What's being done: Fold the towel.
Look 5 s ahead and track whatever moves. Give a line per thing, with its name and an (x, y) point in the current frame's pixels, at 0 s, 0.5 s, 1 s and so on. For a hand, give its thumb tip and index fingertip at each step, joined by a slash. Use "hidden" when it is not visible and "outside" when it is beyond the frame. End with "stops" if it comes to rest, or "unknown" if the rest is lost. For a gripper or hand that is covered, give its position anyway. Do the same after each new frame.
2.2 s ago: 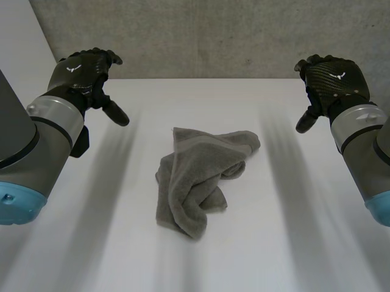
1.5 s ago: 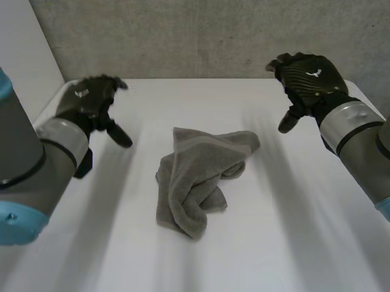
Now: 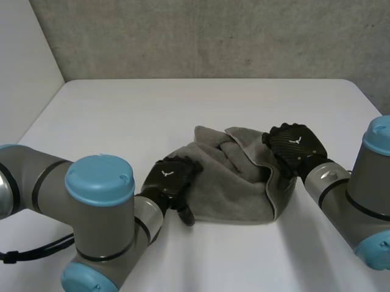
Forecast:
grey towel: (230, 179) (231, 177) (228, 171) (218, 152) (210, 146) (210, 177) (207, 178) (204, 178) (204, 178) (204, 178) (200, 169)
left robot hand: (190, 223)/(200, 169) (187, 217)/(199, 167) (182, 201)/(192, 164) (165, 155)/(171, 135) (146, 132)/(153, 117) (140, 176)/(146, 166) (125, 189)/(132, 180) (110, 183)/(116, 174) (110, 182)/(116, 173) (110, 182)/(117, 173) (113, 162)/(120, 152)
right robot hand: (285, 175)/(265, 142) (281, 199)/(251, 166) (278, 200)/(248, 173) (282, 148)/(265, 129) (284, 126)/(269, 108) (275, 181)/(251, 158) (277, 192)/(245, 169) (280, 198)/(256, 183) (272, 198)/(249, 184) (264, 198)/(241, 184) (262, 169)/(242, 154)

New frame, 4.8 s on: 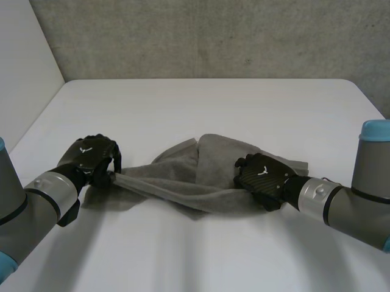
grey towel: (204, 178) (195, 155) (177, 79) (192, 129) (196, 155) (193, 164) (192, 164) (192, 163) (193, 165) (195, 163) (195, 161)
left robot hand: (110, 181)/(118, 172) (118, 133)/(124, 123) (99, 44)/(107, 28) (93, 133)/(100, 120) (90, 179)/(97, 160) (89, 197)/(97, 166) (89, 200)/(97, 167) (90, 201)/(97, 167) (91, 206)/(101, 166) (95, 215)/(112, 173) (92, 205)/(112, 168)
right robot hand: (259, 198)/(237, 184) (266, 124)/(250, 108) (276, 74)/(265, 55) (271, 151)/(260, 135) (263, 187)/(244, 165) (253, 195)/(220, 161) (261, 191)/(235, 165) (274, 183)/(260, 171) (282, 194)/(268, 183) (289, 191)/(277, 179) (298, 177)/(287, 165)

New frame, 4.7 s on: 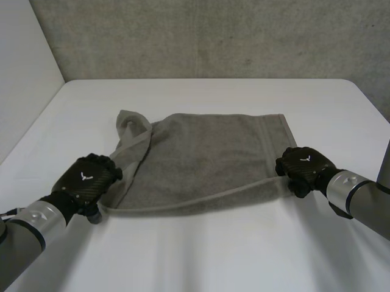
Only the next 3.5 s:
grey towel: (195, 161) (195, 160) (194, 159) (194, 123) (197, 68) (203, 127) (205, 155) (210, 176)
left robot hand: (96, 220)/(119, 177) (90, 195)/(108, 163) (84, 170)/(96, 148) (73, 105)/(82, 93) (69, 35)/(76, 27) (82, 128)/(90, 113) (78, 144)/(86, 130) (102, 155)/(110, 142)
right robot hand: (292, 186)/(280, 174) (303, 171)/(292, 159) (314, 155)/(303, 143) (328, 99)/(318, 89) (338, 31)/(329, 24) (334, 110)/(328, 97) (337, 129)/(329, 115) (315, 153)/(305, 139)

